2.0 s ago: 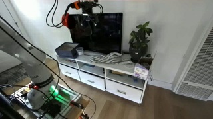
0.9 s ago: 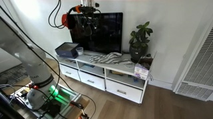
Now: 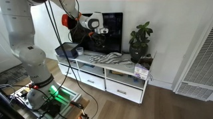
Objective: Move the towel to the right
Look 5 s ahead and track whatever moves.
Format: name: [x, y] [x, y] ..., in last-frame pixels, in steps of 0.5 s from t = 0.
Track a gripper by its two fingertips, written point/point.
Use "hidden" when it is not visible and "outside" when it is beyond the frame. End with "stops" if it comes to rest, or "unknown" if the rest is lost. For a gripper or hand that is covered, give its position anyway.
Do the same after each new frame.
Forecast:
gripper: [104, 49]/[99, 46] [107, 52]/[103, 49] [107, 52]/[103, 50] [107, 56]/[103, 54] [108, 58]/[105, 56] [109, 59]/[106, 56] [110, 60]/[107, 58] [109, 60]/[108, 59] [109, 59]/[109, 59] [110, 56]/[110, 56] [110, 47]/[110, 47]

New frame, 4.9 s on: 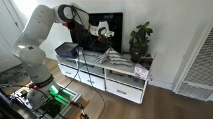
grey and white striped towel: [111, 58] [112, 54] [111, 53] [118, 54] [125, 59] [124, 60] [123, 59] [123, 61] [123, 63] stops
gripper: [110, 48]/[110, 48] [109, 41]/[109, 41] [112, 37]/[112, 37] [119, 36]/[119, 36] [125, 43]/[125, 43] [123, 45]/[123, 45] [123, 43]/[123, 43] [119, 50]/[119, 50] [118, 56]/[118, 56] [117, 60]/[117, 60] [117, 61]/[117, 59]

